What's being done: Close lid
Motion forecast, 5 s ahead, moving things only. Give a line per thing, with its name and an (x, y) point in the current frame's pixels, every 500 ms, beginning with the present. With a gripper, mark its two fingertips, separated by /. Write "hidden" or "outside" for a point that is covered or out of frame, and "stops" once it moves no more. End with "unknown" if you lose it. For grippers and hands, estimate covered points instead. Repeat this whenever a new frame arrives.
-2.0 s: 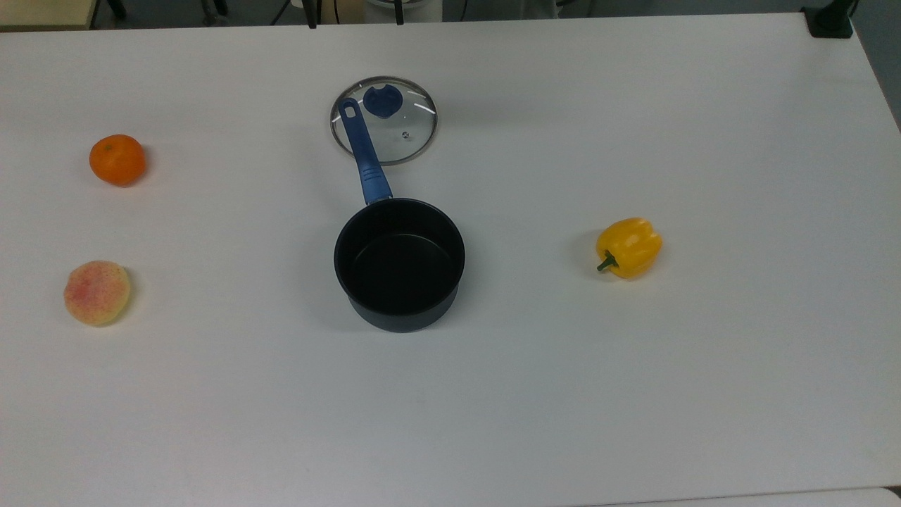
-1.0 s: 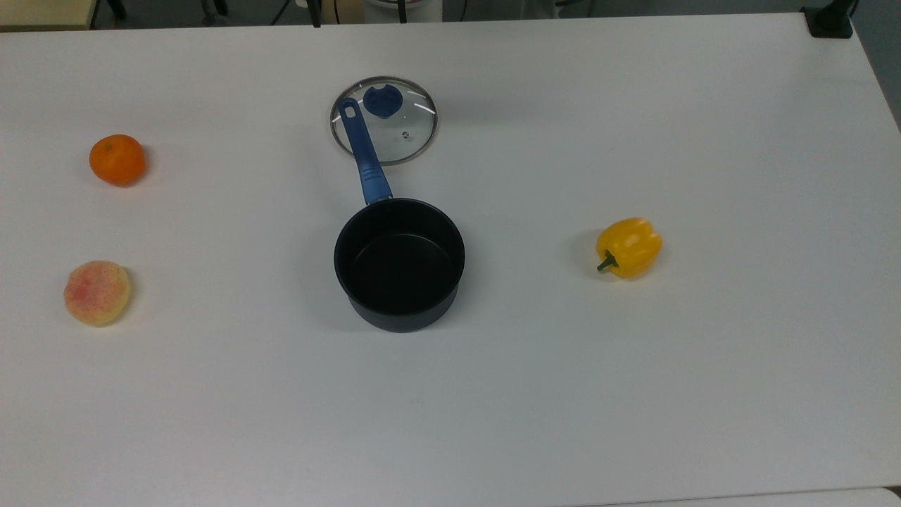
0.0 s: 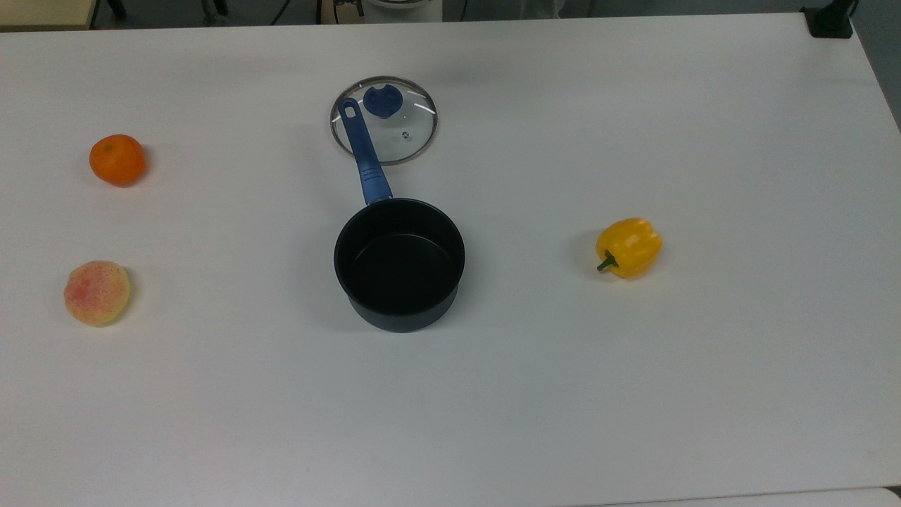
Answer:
glass lid with blue knob: (384, 120) (384, 120) (384, 120) (384, 120) (384, 120) (380, 121) (381, 96) (401, 60) (411, 56) (396, 152) (402, 208)
gripper: (362, 11)/outside (360, 35)/(418, 22) (360, 74)/(416, 62) (362, 92)/(417, 83) (356, 104)/(410, 95) (360, 108)/(397, 102) (362, 82)/(400, 76) (381, 43)/(421, 36) (385, 35)/(431, 27) (366, 127)/(416, 123) (375, 191)/(423, 187)

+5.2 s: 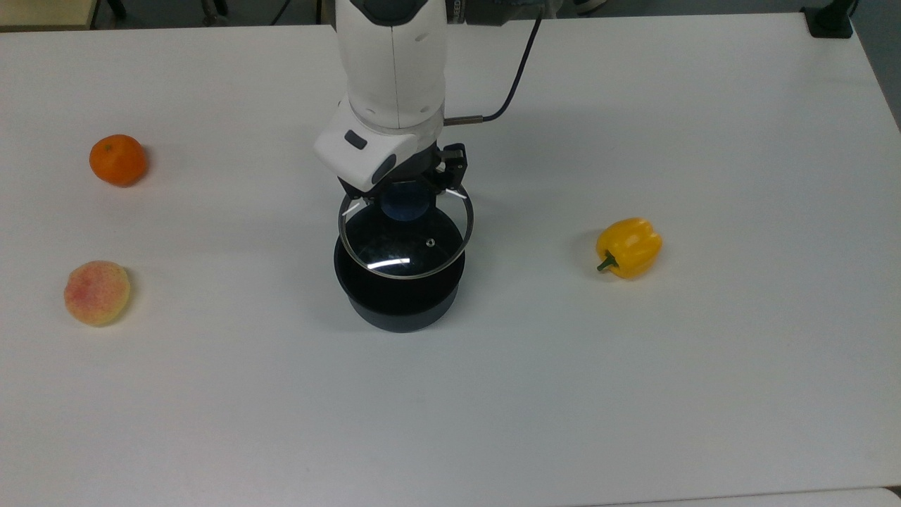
glass lid with blue knob: (405, 224) (404, 243) (404, 251) (410, 255) (410, 256) (398, 256) stops
gripper: (382, 203)/(429, 198) (381, 228)/(427, 224) (386, 234)/(432, 229) (390, 238)/(436, 233) (390, 240)/(436, 234) (379, 241)/(425, 236) (375, 242)/(421, 237) (372, 238)/(439, 231) (356, 182)/(427, 177) (335, 53)/(413, 54) outside

